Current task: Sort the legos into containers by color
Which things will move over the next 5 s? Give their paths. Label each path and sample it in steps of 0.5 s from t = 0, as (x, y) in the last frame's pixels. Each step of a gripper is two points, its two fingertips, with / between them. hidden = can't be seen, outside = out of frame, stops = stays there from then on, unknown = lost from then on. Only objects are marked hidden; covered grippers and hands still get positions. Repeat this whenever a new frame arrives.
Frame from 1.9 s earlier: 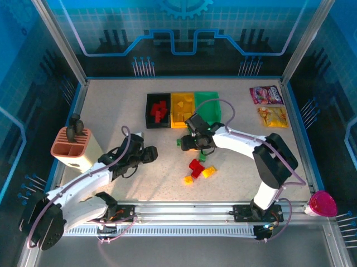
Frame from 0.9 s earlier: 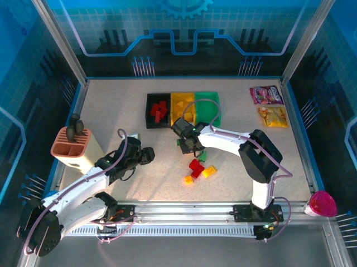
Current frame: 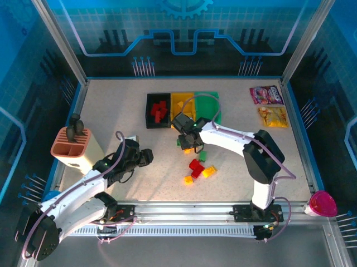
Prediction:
long yellow lego brick: (190, 149) (189, 149) hidden hidden hidden (180, 115) (180, 115) hidden hidden hidden (180, 115)
robot's left gripper: (139, 156)/(150, 154) (139, 156)/(150, 154) (139, 157)/(150, 155) (139, 156)/(150, 154) (141, 159)/(152, 157) (153, 149)/(166, 149) (174, 130)/(186, 134) (175, 133)/(185, 137) (181, 136)/(185, 138) (188, 120)/(193, 122) (204, 108)/(209, 110)
robot's right gripper: (186, 144)/(196, 141) (187, 148)/(195, 146) (188, 147)/(193, 145) (184, 110)/(189, 109) (175, 112)/(188, 109) (185, 121)/(199, 118) (209, 136)/(223, 136) (213, 140)/(227, 141) (213, 140)/(227, 141) (217, 140)/(231, 142) (220, 143)/(234, 146)

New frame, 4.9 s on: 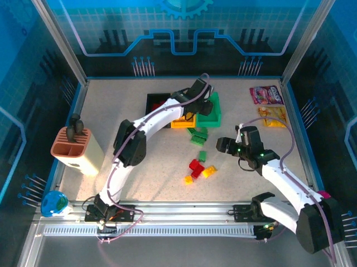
green lego brick: (202, 156) (202, 156) (202, 156) (202, 156) (202, 156) hidden (207, 107) hidden hidden hidden hidden
robot's left gripper: (203, 107)/(208, 108) (201, 105)/(213, 109) (194, 100)/(208, 104) (168, 127)/(183, 130) (154, 139)/(168, 140) (151, 151)/(165, 151) (156, 166)/(170, 167) (156, 165)/(170, 166) (155, 157)/(168, 156) (151, 157)/(164, 156) (148, 159)/(161, 157)
robot's right gripper: (219, 142)/(233, 146) (220, 143)/(234, 146) (211, 146)/(226, 146) (201, 154)/(213, 153) (197, 155)/(205, 154) (197, 136)/(203, 136) (204, 105)/(209, 105) (200, 110)/(214, 109) (191, 128)/(202, 126) (188, 131)/(197, 129) (186, 133)/(194, 130)

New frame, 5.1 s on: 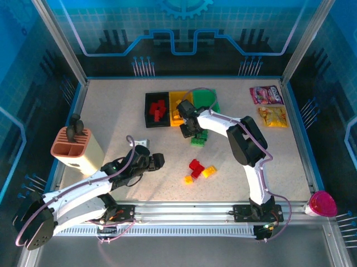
robot's left gripper: (149, 159)/(161, 157) (149, 159)/(161, 157) (153, 164)/(165, 165) (159, 159)/(173, 160) (179, 145)/(194, 148) (189, 141)/(203, 145) (191, 142)/(203, 146) (189, 139)/(200, 142) (197, 110)/(208, 113) (201, 100)/(212, 102) (195, 97)/(210, 99)
robot's right gripper: (187, 134)/(193, 131) (188, 127)/(193, 125) (202, 108)/(208, 107) (198, 111)/(212, 109) (208, 116)/(224, 115) (218, 125)/(234, 126) (221, 129)/(237, 131) (222, 131)/(237, 133) (226, 138)/(241, 141) (226, 138)/(241, 142) (221, 141)/(237, 144)

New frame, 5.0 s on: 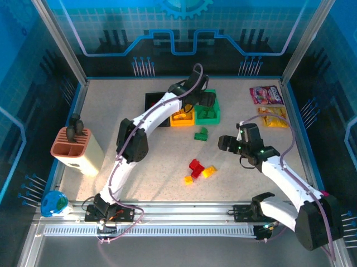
long green lego brick: (201, 137) (201, 137) (201, 137) (201, 137) (201, 137) hidden (205, 106) (205, 106) hidden hidden (205, 106)
robot's left gripper: (196, 97)/(210, 99) (176, 113)/(192, 116) (151, 143)/(167, 144) (143, 154)/(158, 154) (142, 154)/(158, 154) (144, 159)/(159, 159) (143, 162)/(158, 162) stops
robot's right gripper: (222, 141)/(237, 144) (204, 135)/(222, 135) (194, 134)/(213, 135) (195, 136)/(211, 137) (195, 139)/(206, 139) (198, 110)/(211, 111) (203, 100)/(216, 101) (201, 107)/(218, 107) (200, 125)/(214, 125) (200, 131)/(209, 131) (200, 132)/(205, 132)

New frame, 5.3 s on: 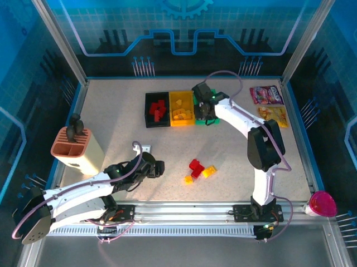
red lego brick: (194, 165) (194, 165) (194, 165) (194, 165) (194, 165) hidden hidden hidden hidden hidden (152, 116)
robot's left gripper: (145, 163)/(160, 164) (146, 163)/(161, 164) (153, 164)/(169, 167) (179, 162)/(192, 169) (188, 162)/(200, 168) (189, 162)/(198, 166) (187, 159)/(194, 162) (185, 160)/(191, 162) (173, 140)/(178, 141) (152, 110)/(157, 109) (145, 102)/(158, 99)
robot's right gripper: (200, 116)/(205, 116) (204, 101)/(210, 101) (202, 107)/(216, 107) (207, 116)/(221, 116) (215, 127)/(228, 129) (217, 128)/(230, 130) (218, 128)/(230, 130) (218, 130)/(230, 132) (217, 132)/(230, 135) (211, 150)/(223, 151) (206, 158)/(219, 158)

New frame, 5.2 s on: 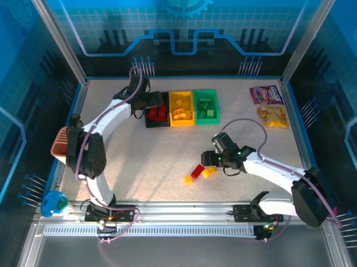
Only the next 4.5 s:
long red lego brick: (197, 171) (197, 171) (197, 171) (197, 171) hidden hidden hidden hidden (160, 112) (160, 112)
robot's left gripper: (145, 103)/(158, 100) (139, 119)/(153, 117) (136, 136)/(150, 134) (135, 141)/(149, 138) (133, 142)/(147, 140) (128, 146)/(142, 143) (127, 155)/(140, 152) (129, 157)/(142, 154) (132, 158)/(146, 156) (156, 164)/(169, 168)
robot's right gripper: (205, 159)/(218, 160) (199, 161)/(210, 163) (196, 168)/(206, 171) (192, 171)/(202, 174) (190, 172)/(195, 173) (176, 144)/(181, 144) (164, 117)/(169, 117) (157, 111)/(162, 110) (152, 108)/(164, 107) (169, 99)/(183, 98)

